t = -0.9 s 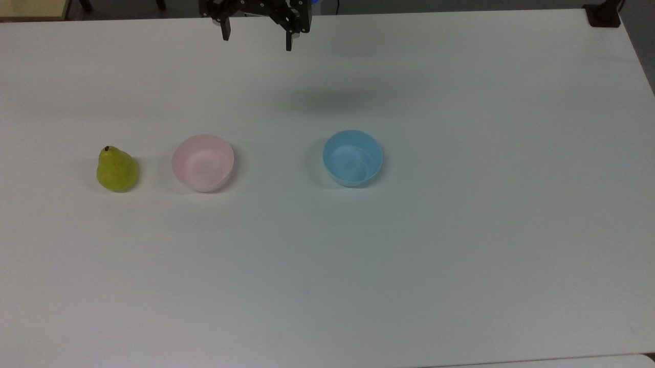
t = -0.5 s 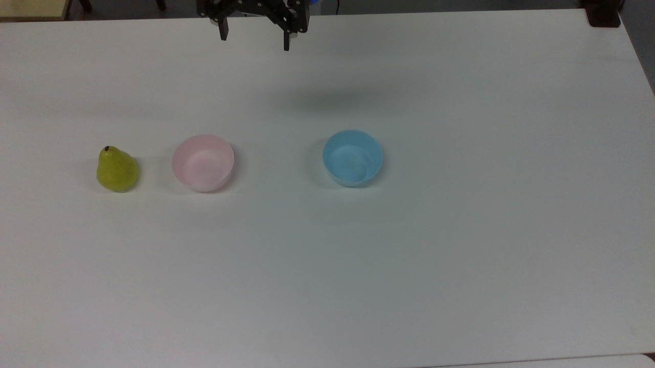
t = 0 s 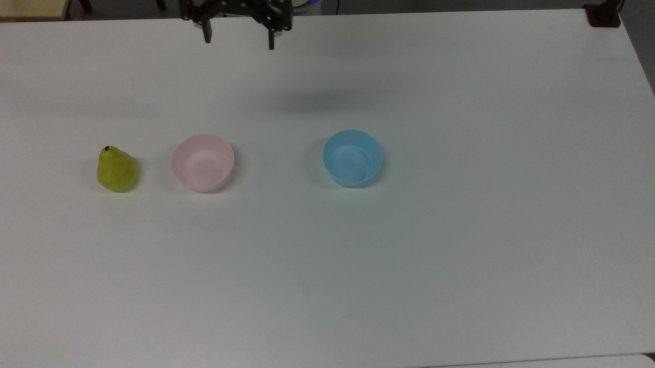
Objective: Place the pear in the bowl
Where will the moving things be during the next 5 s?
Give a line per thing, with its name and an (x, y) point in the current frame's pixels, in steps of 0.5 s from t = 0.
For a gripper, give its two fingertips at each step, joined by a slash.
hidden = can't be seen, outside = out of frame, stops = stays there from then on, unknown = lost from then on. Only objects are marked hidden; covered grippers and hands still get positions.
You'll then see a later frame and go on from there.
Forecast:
green pear: (118, 170) (118, 170) (118, 170) (117, 170) (115, 171) (110, 171) (98, 150) (129, 135) (185, 140) (204, 152) (205, 161)
gripper: (211, 39)/(268, 45) (137, 69)/(193, 74) (85, 123)/(136, 129) (86, 159)/(133, 165) (86, 167)/(130, 173) (93, 171)/(123, 175) (80, 152)/(111, 157) (108, 131)/(142, 135) (177, 139)/(210, 143) (189, 151)/(220, 155) (189, 160)/(219, 164)

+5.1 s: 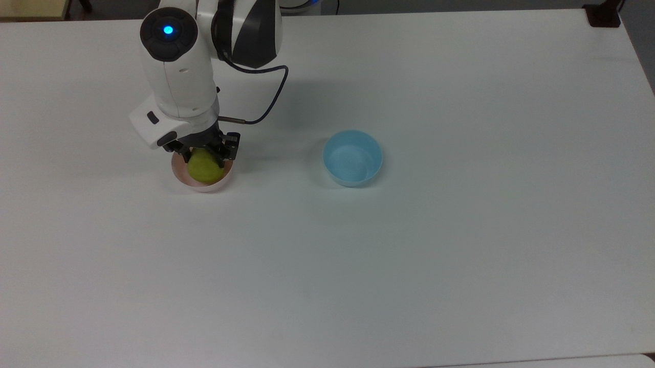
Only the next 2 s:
gripper: (189, 162)/(220, 167) (188, 164)/(221, 169) (172, 145)/(218, 152) (184, 102)/(237, 108) (215, 52)/(272, 57)

